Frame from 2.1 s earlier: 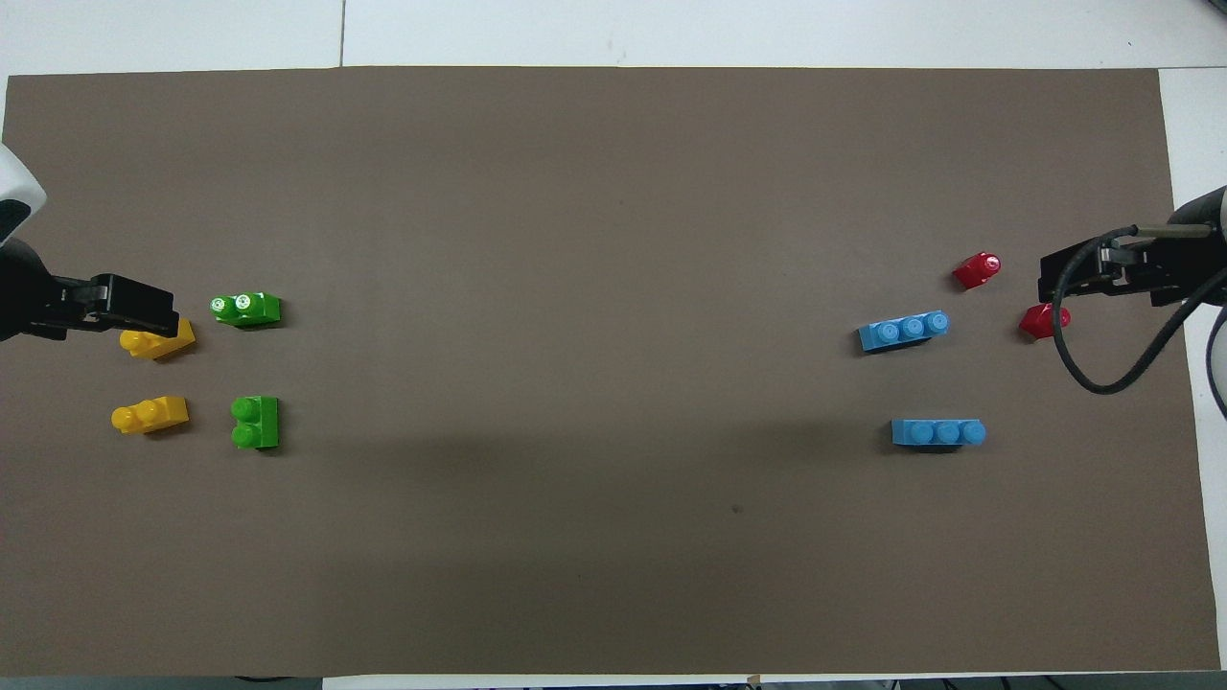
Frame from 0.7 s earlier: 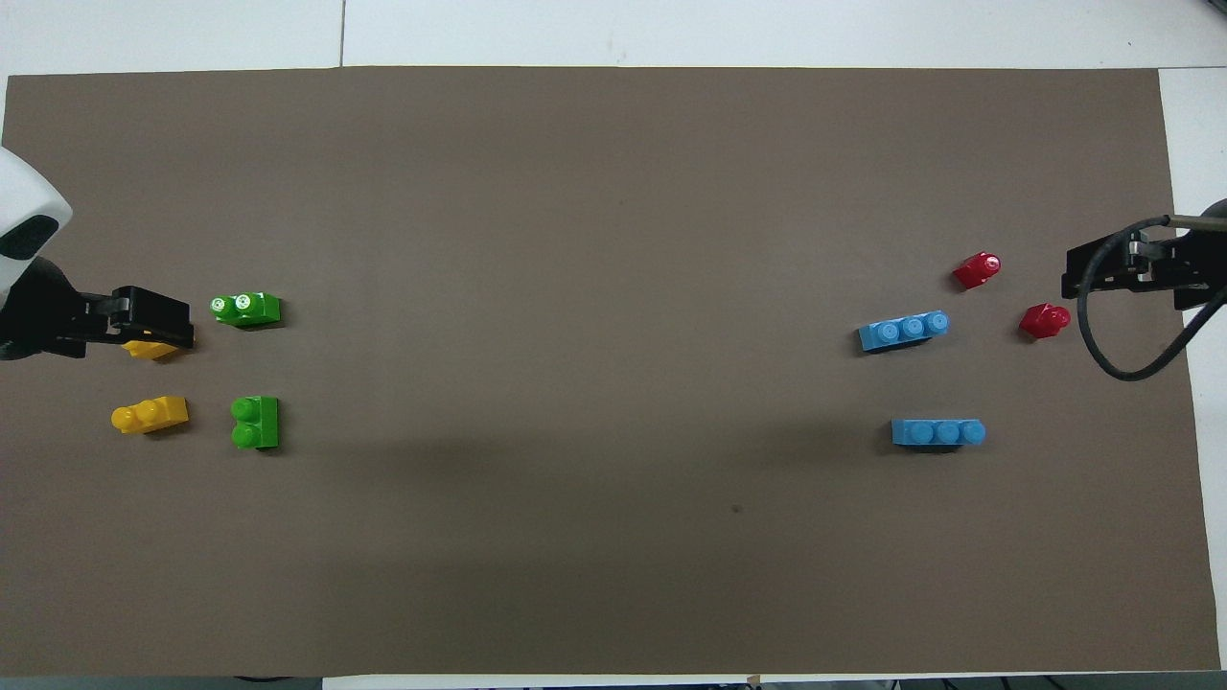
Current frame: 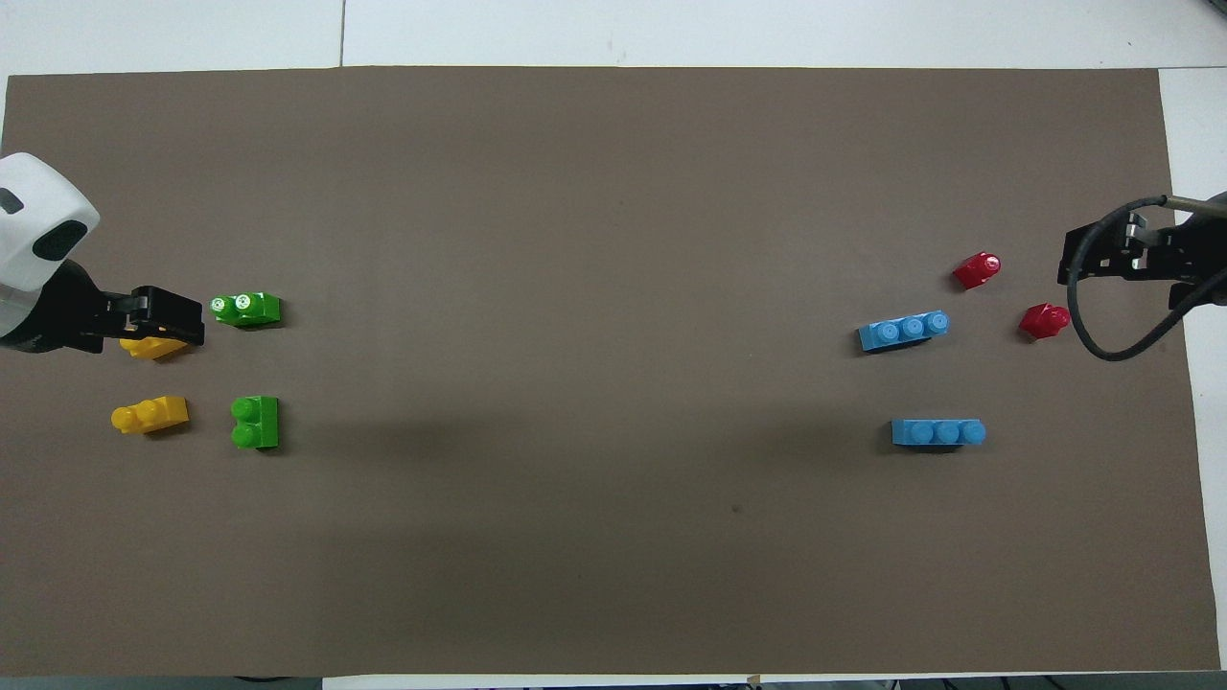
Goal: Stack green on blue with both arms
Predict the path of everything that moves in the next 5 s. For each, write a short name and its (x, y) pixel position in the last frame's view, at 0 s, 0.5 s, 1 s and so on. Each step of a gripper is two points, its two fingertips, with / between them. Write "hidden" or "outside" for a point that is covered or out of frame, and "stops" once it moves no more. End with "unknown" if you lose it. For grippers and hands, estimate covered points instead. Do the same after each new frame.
green brick: (255, 422) (255, 422) (255, 422) (255, 422) (255, 422) (255, 422) (252, 419) (240, 407) (238, 395) (258, 390) (275, 386)
robot's left gripper: (193, 333)/(97, 341) (220, 350)/(136, 354) (235, 384)/(158, 392) (258, 398)/(185, 412) (273, 407)/(204, 421) (281, 416)/(218, 428) (270, 420)/(244, 426) (249, 397)/(222, 405) (250, 383)/(224, 395) (271, 375)/(247, 391) (290, 364)/(267, 383)
robot's right gripper: (1171, 294)/(1066, 273) (1146, 322)/(1059, 261) (1102, 334)/(1051, 247) (1066, 346)/(1027, 264) (1032, 354)/(1002, 278) (1000, 344)/(978, 271) (963, 345)/(943, 276) (940, 344)/(923, 277) (937, 347)/(917, 283) (935, 354)/(914, 295) (921, 341)/(911, 305)

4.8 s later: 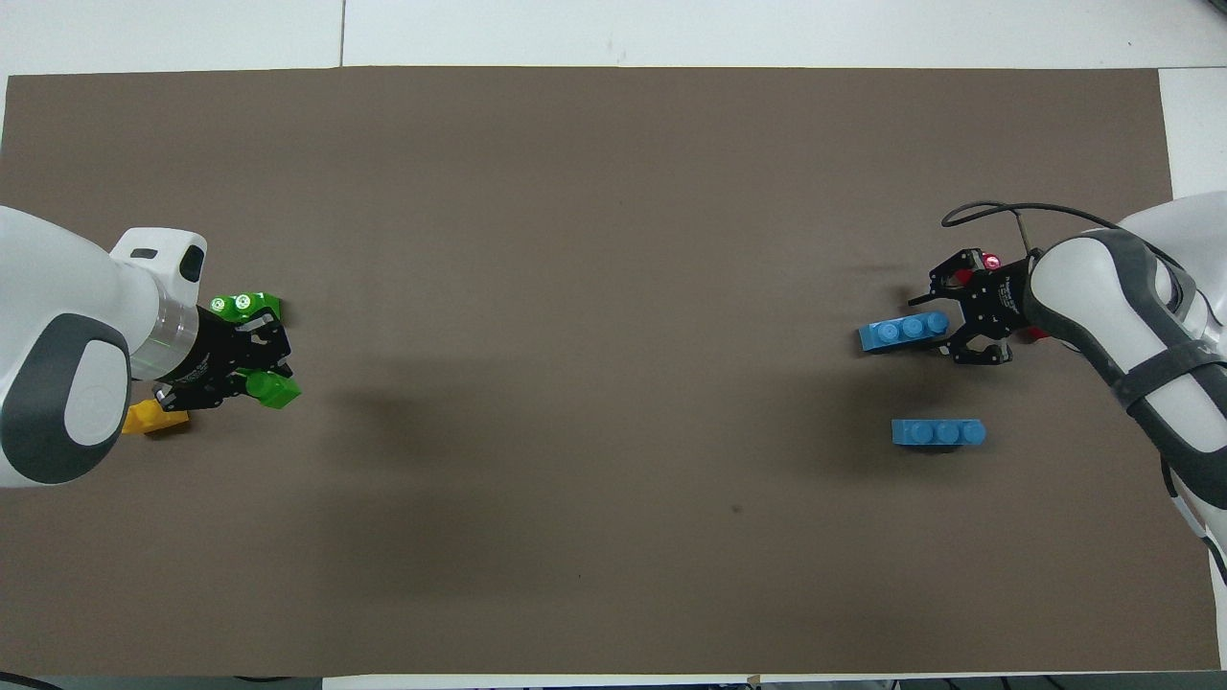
green brick: (268, 387) (284, 385) (298, 382) (319, 375) (353, 366) (377, 354) (438, 340) (507, 323) (555, 331) (573, 339) (585, 348)
long blue brick: (903, 332) (903, 330) (891, 318) (784, 294) (660, 304) (623, 330) (614, 349) (608, 362) stops
robot's left gripper: (281, 368)/(257, 386) (302, 364)/(280, 385) (308, 362)/(287, 384) (318, 354)/(301, 379) (359, 349)/(348, 376) (418, 332)/(415, 361) (449, 324)/(450, 353) (507, 311)/(511, 339) (554, 322)/(559, 349) (579, 334)/(585, 360) (580, 341)/(588, 366)
robot's right gripper: (923, 345)/(911, 301) (920, 335)/(912, 312) (908, 316)/(901, 292) (786, 293)/(781, 267) (668, 323)/(666, 297) (630, 351)/(630, 326) (633, 363)/(633, 338) (628, 372)/(627, 347) stops

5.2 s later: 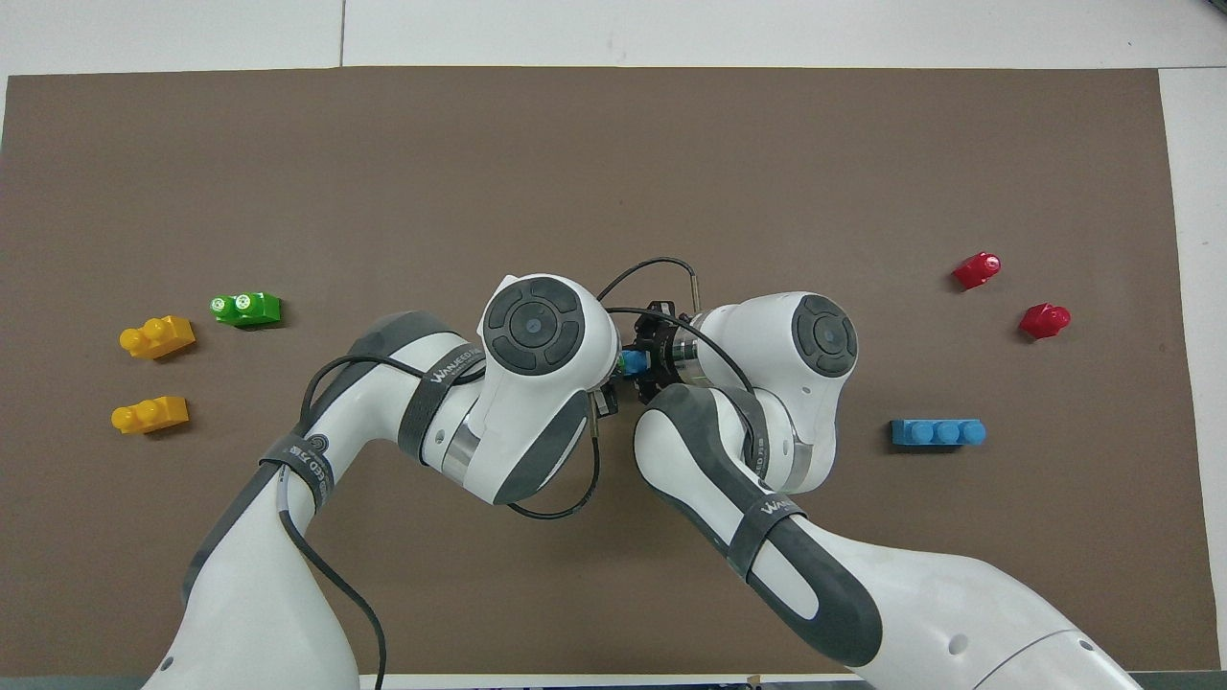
robot's left gripper: (592, 346)/(600, 371) (595, 348)/(601, 373) (594, 350)/(598, 376) (595, 350)/(598, 375) (589, 344)/(595, 389) (547, 294)/(562, 363) (511, 313)/(510, 389) (418, 321)/(386, 399) (304, 344)/(238, 411) (261, 369)/(179, 420) (216, 333)/(132, 377)
robot's right gripper: (629, 374)/(627, 349) (629, 374)/(627, 350) (629, 374)/(627, 350) (629, 374)/(627, 350) (629, 374)/(627, 350) (637, 386)/(634, 331) (682, 375)/(681, 307) (749, 357)/(745, 282) (865, 325)/(838, 244) (994, 320)/(923, 260) (1080, 299)/(982, 286)

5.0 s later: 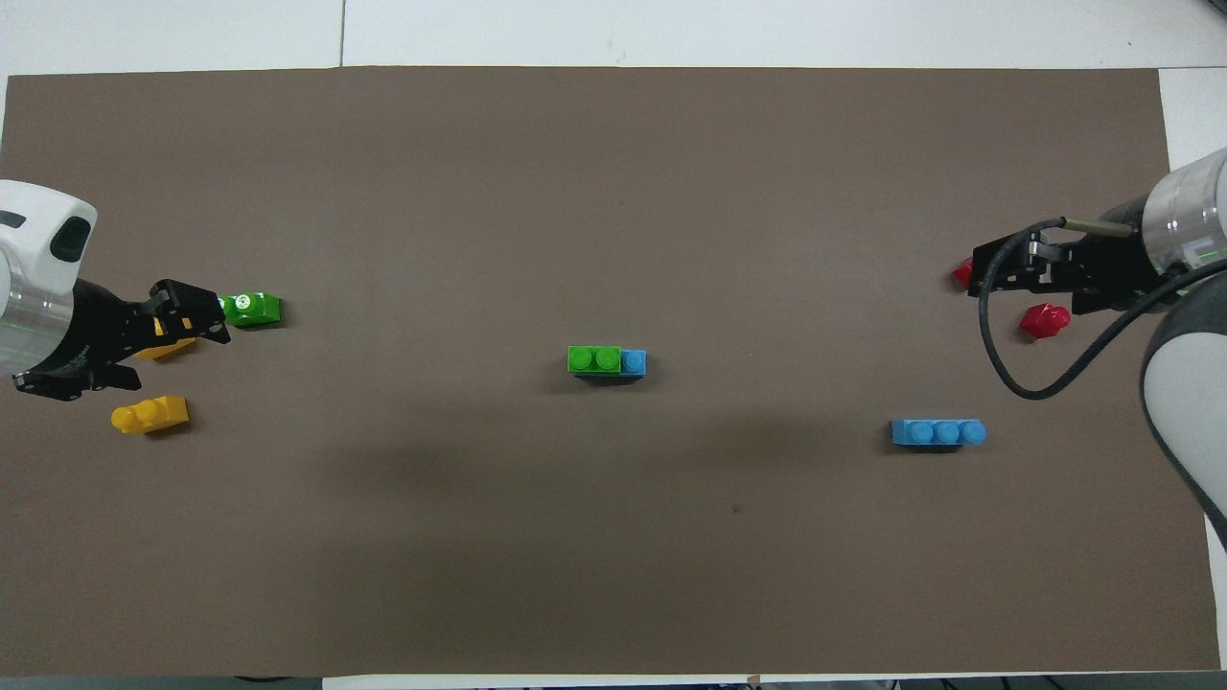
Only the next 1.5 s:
robot's left gripper: (216, 333)/(132, 377) (227, 350)/(137, 379) (211, 325)/(118, 349) (197, 308)/(103, 333)
robot's right gripper: (1081, 299)/(983, 287) (1129, 294)/(1027, 288) stops

